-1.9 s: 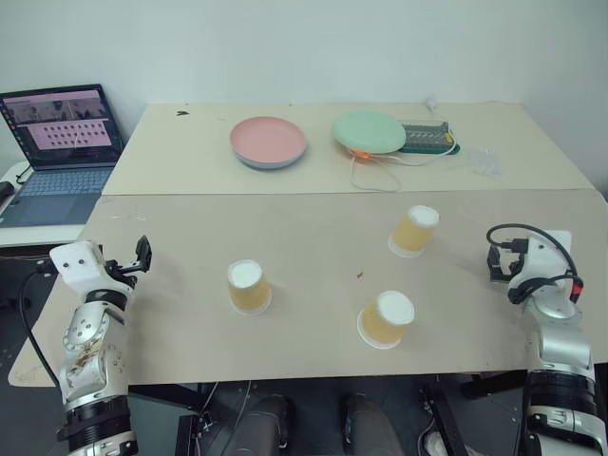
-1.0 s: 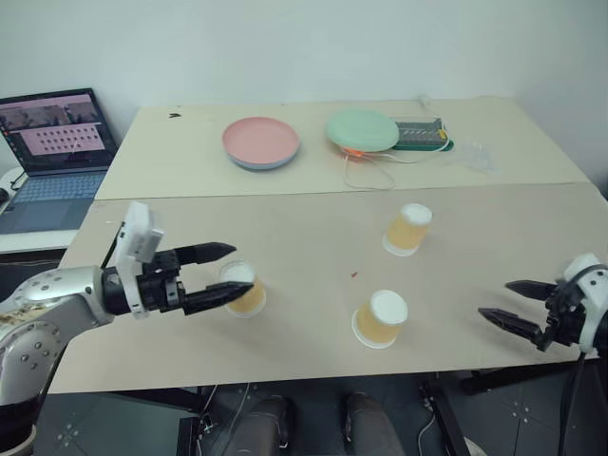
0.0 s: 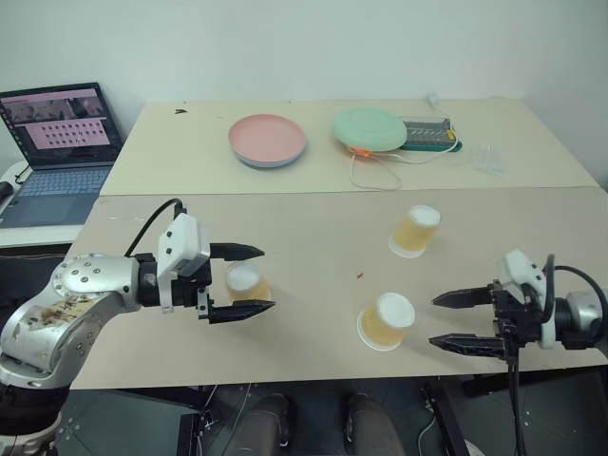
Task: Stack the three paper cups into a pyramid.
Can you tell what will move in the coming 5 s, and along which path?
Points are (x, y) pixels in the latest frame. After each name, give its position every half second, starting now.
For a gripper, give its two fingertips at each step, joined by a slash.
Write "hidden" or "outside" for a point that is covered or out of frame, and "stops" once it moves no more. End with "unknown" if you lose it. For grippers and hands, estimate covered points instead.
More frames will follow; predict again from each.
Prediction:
yellow paper cup: (385, 322) (380, 319) (376, 315) (374, 311) (356, 286) (320, 261) (308, 258) stops
yellow paper cup: (413, 231) (413, 231) (413, 231) (412, 231) (409, 230) hidden (403, 228) stops
left gripper: (275, 303)/(265, 253) (277, 300)/(266, 249) (278, 296)/(268, 246) (279, 294)/(268, 244) (278, 291)/(267, 242) (279, 289)/(268, 240) (278, 290)/(266, 241) (280, 289)/(267, 241) (277, 289)/(265, 240) stops
right gripper: (427, 340)/(431, 302) (401, 335)/(407, 294) (374, 331)/(383, 285) (366, 322)/(374, 280) (351, 289)/(357, 256) (313, 261)/(318, 232) (302, 260)/(305, 227) (357, 214)/(377, 178) (416, 230)/(449, 217) (406, 224)/(441, 216) (389, 217)/(424, 209)

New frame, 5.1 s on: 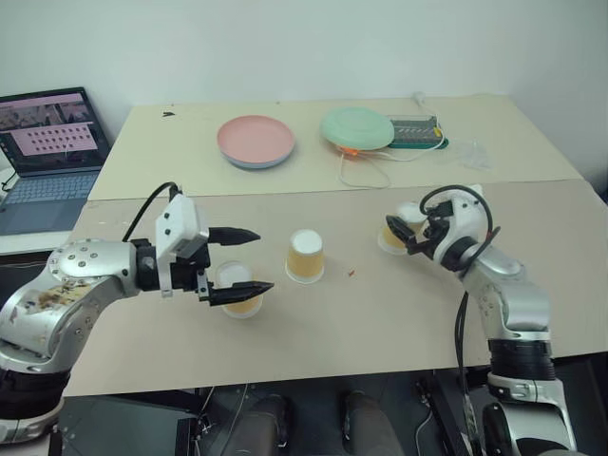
yellow paper cup: (305, 256) (305, 256) (305, 256) (295, 255) (292, 255) (292, 255) (292, 255) (297, 254) stops
yellow paper cup: (401, 228) (393, 229) (353, 265) (334, 260) (335, 256) (335, 255) (338, 254) (344, 254) stops
yellow paper cup: (239, 290) (239, 290) (239, 290) (239, 290) (239, 290) (239, 290) (239, 290) (244, 288) (244, 288) (247, 281) (251, 281)
left gripper: (275, 284)/(261, 237) (273, 282)/(259, 235) (273, 279)/(258, 232) (269, 277)/(253, 229) (270, 281)/(255, 233) (270, 279)/(254, 231) (252, 261)/(217, 228) (245, 289)/(205, 261) (242, 304)/(207, 277) (257, 290)/(225, 263) (272, 281)/(241, 253)
right gripper: (386, 216)/(421, 208) (384, 215)/(416, 208) (345, 262)/(360, 235) (326, 260)/(336, 233) (327, 256)/(338, 228) (327, 260)/(339, 225) (349, 221)/(365, 177) (344, 256)/(360, 215) (351, 260)/(369, 220) (361, 260)/(381, 222) (370, 271)/(389, 236)

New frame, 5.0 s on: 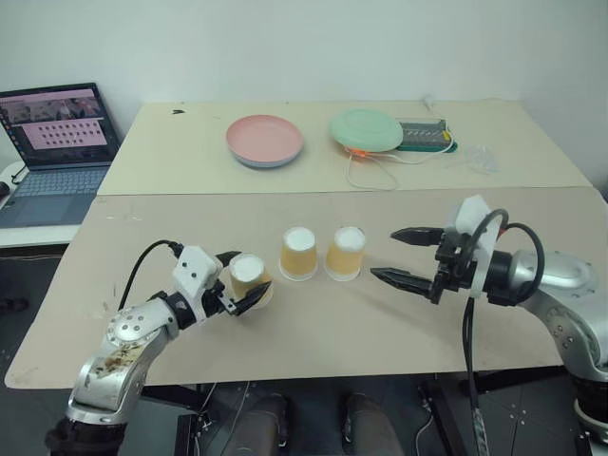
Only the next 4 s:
yellow paper cup: (251, 281) (242, 266) (227, 191) (323, 177) (323, 194) (327, 207) (326, 216) stops
left gripper: (272, 281)/(241, 253) (263, 260)/(232, 238) (251, 184)/(214, 157) (344, 168)/(317, 137) (345, 188)/(323, 155) (348, 205)/(331, 171) (347, 215)/(330, 180) stops
right gripper: (370, 271)/(389, 236) (372, 268)/(393, 233) (373, 265)/(395, 231) (372, 263)/(396, 231) (372, 264)/(398, 233) (374, 267)/(401, 236) (375, 271)/(402, 239) stops

